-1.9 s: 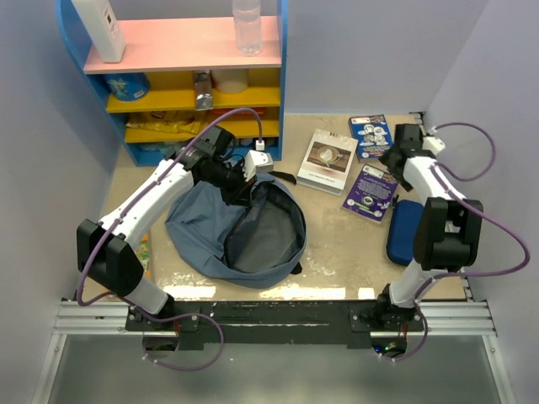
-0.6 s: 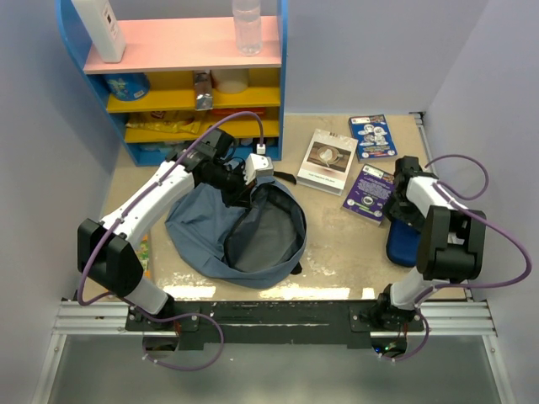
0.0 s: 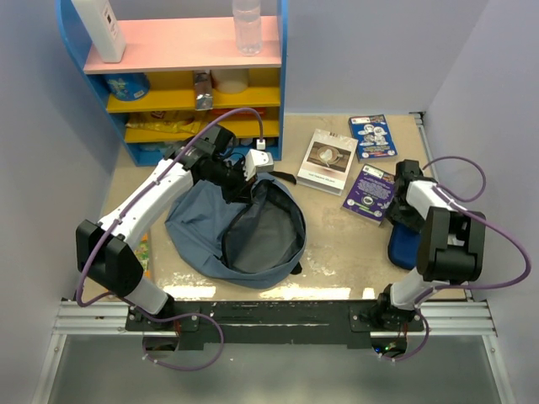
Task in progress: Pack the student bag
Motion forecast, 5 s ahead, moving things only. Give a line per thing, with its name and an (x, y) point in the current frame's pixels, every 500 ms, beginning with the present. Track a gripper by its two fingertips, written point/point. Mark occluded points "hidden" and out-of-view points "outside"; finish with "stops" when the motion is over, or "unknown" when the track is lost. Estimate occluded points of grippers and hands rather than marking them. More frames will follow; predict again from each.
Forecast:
blue-grey backpack: (237, 232) (237, 232) (237, 232) (235, 230) (237, 227) (234, 229) (233, 230) (228, 226) stops
dark blue pencil case: (407, 237) (363, 216) (313, 205) (279, 222) (282, 229) (272, 235) (266, 238) (260, 235) (257, 231) stops
robot's left gripper: (252, 201)/(253, 201) (252, 201)/(252, 201) (252, 200)/(252, 200) (250, 195)/(251, 195) (249, 183)/(249, 184) (249, 188)/(249, 189) stops
robot's right gripper: (394, 224)/(413, 233) (369, 206)/(372, 207) (317, 196)/(319, 197) (269, 214)/(272, 214) (270, 227)/(276, 225) (257, 235)/(278, 226) (275, 258)/(284, 254) (282, 260)/(283, 260) (267, 218)/(271, 217) (286, 243)/(286, 243) (267, 253)/(267, 253)

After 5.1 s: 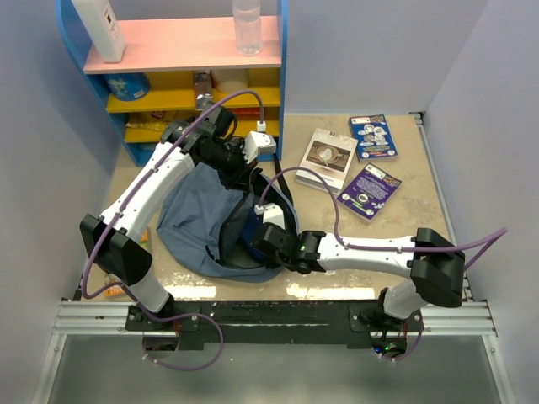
dark blue pencil case: (256, 229) (256, 224) (258, 219) (259, 218) (259, 217) (261, 209) (260, 200) (262, 208) stops
robot's left gripper: (250, 189)/(250, 189) (249, 190)/(249, 190) (248, 193)/(248, 193) (248, 195)/(248, 196) (248, 195)/(248, 195) (248, 195)/(248, 196) (247, 200)/(247, 200) (247, 201)/(247, 201) (246, 203)/(246, 203) stops
robot's right gripper: (267, 255)/(267, 255) (268, 264)/(268, 264) (262, 230)/(262, 230) (269, 226)/(269, 226) (269, 251)/(269, 251) (264, 236)/(264, 236) (249, 217)/(249, 217) (284, 176)/(297, 181) (344, 149)/(353, 157) (345, 149)/(354, 156) (343, 149)/(344, 150)

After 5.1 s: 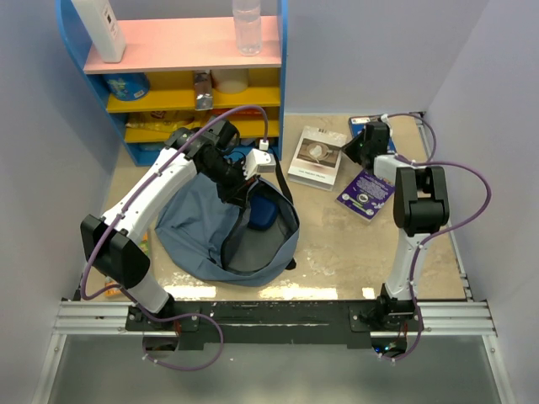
white book with coffee cup photo: (318, 157) (312, 159) (307, 161) (306, 163) (322, 166) (306, 185) (278, 214) (259, 222) (253, 231) stops
robot's left gripper: (246, 206)/(246, 206) (246, 207)/(246, 207) (246, 208)/(246, 208) (246, 208)/(246, 208) (246, 204)/(246, 204) (246, 201)/(246, 201) (246, 198)/(246, 198) (246, 188)/(246, 189) stops
robot's right gripper: (342, 149)/(343, 150) (329, 153)/(329, 153) (326, 157)/(327, 158) (325, 146)/(326, 147) (339, 146)/(339, 146) (329, 159)/(329, 159) (292, 195)/(292, 195) (277, 220)/(277, 220) (266, 225)/(284, 230) (282, 218)/(304, 223) (274, 214)/(290, 218)

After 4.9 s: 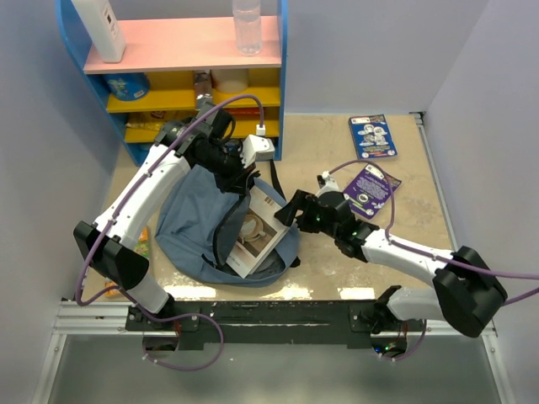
white book with coffee cup photo: (253, 231) (257, 229) (261, 226) (249, 217) (233, 225) (237, 233) (238, 235) (238, 235) (238, 235) (235, 234) (233, 240)
robot's right gripper: (276, 215)/(294, 219) (286, 215)/(293, 218) (285, 229)/(292, 233) (282, 209)/(289, 216) (248, 225)/(259, 230) (268, 210)/(287, 215) (257, 211)/(273, 213) (255, 217)/(269, 218) (259, 220)/(275, 220) (256, 220)/(267, 221) (253, 234)/(262, 237)

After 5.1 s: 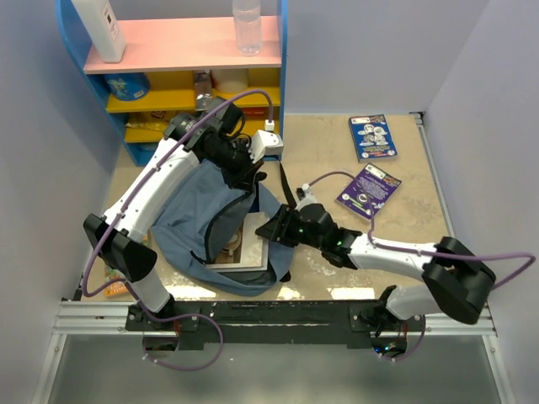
white book with coffee cup photo: (232, 242) (227, 241) (222, 243) (222, 240) (222, 237) (220, 239) (218, 241) (218, 243) stops
robot's right gripper: (258, 231)/(267, 234) (254, 232)/(262, 237) (247, 248)/(258, 250) (257, 249)/(257, 249) (253, 232)/(255, 232) (260, 216)/(260, 216) (248, 231)/(248, 231) (251, 222)/(254, 223) (323, 168)/(344, 183) (374, 169)/(394, 186) (372, 192)/(388, 207)

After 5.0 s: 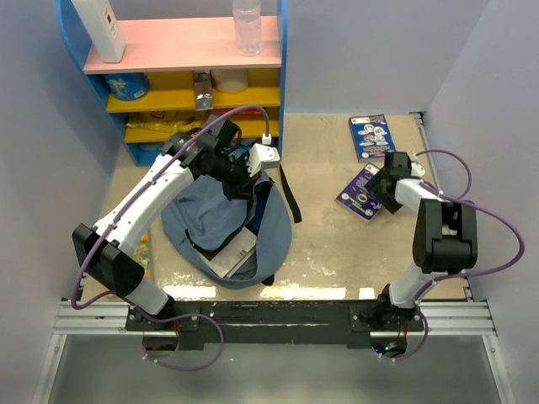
purple book: (367, 193) (343, 179) (316, 180) (296, 174) (296, 174) (295, 174) (289, 172) stops
robot's right gripper: (371, 191)/(387, 206) (358, 186)/(358, 186) (328, 180)/(329, 180) (311, 177)/(311, 178) (306, 175)/(312, 179) (305, 176)/(311, 180) (294, 166)/(300, 171) (299, 175)/(305, 180) (301, 180)/(305, 185) (300, 178)/(306, 184) (299, 172)/(305, 177)

